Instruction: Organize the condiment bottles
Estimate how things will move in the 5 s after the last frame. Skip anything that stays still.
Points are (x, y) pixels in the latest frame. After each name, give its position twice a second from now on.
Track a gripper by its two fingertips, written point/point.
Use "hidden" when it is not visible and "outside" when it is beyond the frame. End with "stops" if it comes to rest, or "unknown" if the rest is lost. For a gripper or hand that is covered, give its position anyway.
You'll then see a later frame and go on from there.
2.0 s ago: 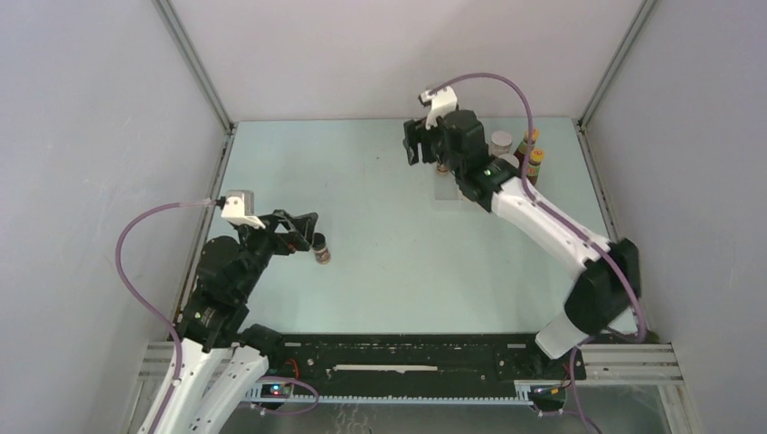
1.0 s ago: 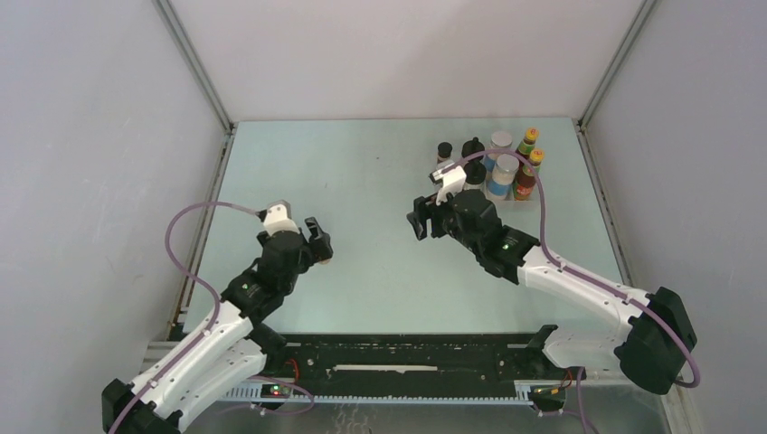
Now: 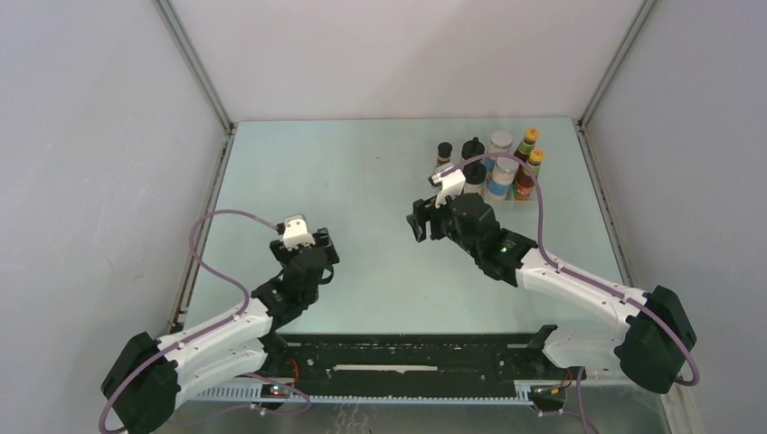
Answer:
small black-capped spice jar: hidden hidden hidden hidden hidden hidden hidden hidden (407, 206) (433, 194) (449, 184)
robot's left gripper: (296, 245)/(327, 237) (299, 246)/(330, 240) (302, 245)/(330, 240) (305, 242)/(329, 239) (310, 241)/(326, 238) (309, 240)/(325, 238) (319, 217)/(335, 216) (352, 200)/(367, 203) (394, 190)/(408, 197) (428, 180)/(440, 190) (445, 169)/(456, 178)
robot's right gripper: (408, 218)/(432, 206) (406, 219)/(431, 207) (406, 220)/(431, 208) (406, 220)/(431, 208) (407, 220)/(431, 208) (408, 219)/(433, 208) (418, 210)/(444, 199) (448, 194)/(475, 189) (477, 189)/(505, 189) (494, 190)/(523, 194) (506, 193)/(532, 198)

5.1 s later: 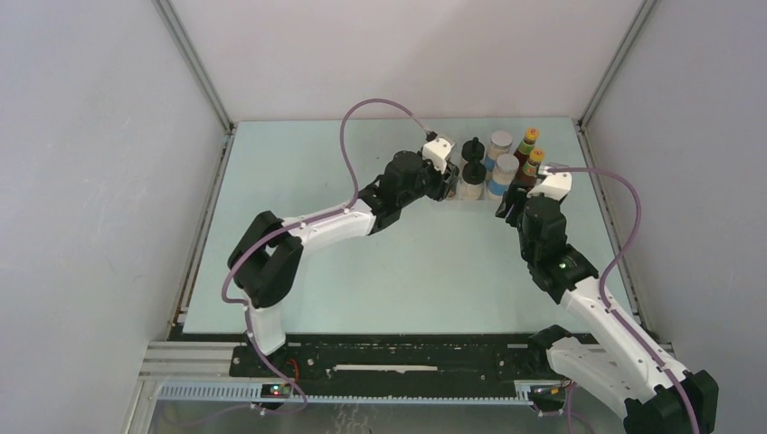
small black-capped spice jar: (451, 182) (447, 177) (452, 167) (447, 171) (445, 175) stops
robot's left gripper: (445, 168)/(457, 177) (442, 161)/(453, 169) (447, 152)/(458, 159) (443, 154)/(454, 161) (439, 163)/(450, 169) (442, 156)/(453, 162) (440, 161)/(451, 167) (441, 162)/(452, 167) (440, 162)/(451, 167) (438, 165)/(449, 170) (439, 159)/(450, 164)

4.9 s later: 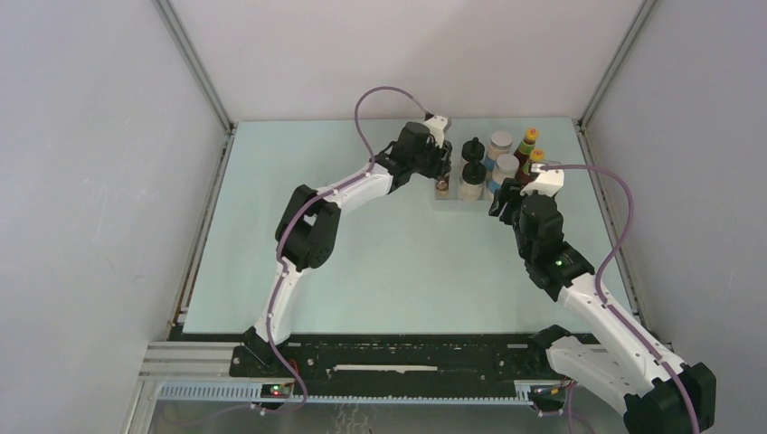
robot's left gripper: (438, 162)/(450, 167) (439, 154)/(449, 161) (441, 159)/(451, 166) (445, 164)/(455, 172) (444, 164)/(457, 173) (443, 164)/(458, 173) (443, 148)/(459, 159) (425, 144)/(443, 154) (365, 144)/(388, 151) (319, 156)/(343, 156) (310, 153)/(333, 153)
robot's right gripper: (496, 191)/(522, 194) (495, 191)/(521, 195) (495, 191)/(521, 195) (495, 191)/(521, 195) (494, 191)/(520, 195) (494, 191)/(520, 195) (495, 191)/(520, 195) (494, 191)/(520, 194) (500, 178)/(532, 181) (518, 167)/(551, 170) (540, 161)/(573, 165)

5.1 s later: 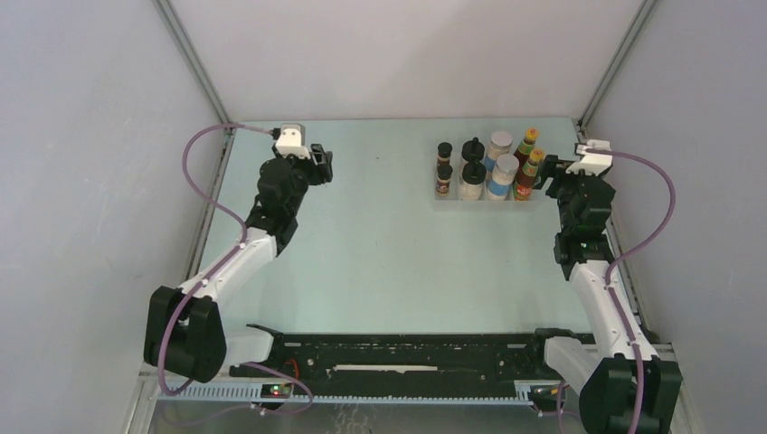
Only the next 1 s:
robot's right gripper: (540, 160)/(574, 163) (523, 165)/(559, 169) (527, 168)/(564, 175)

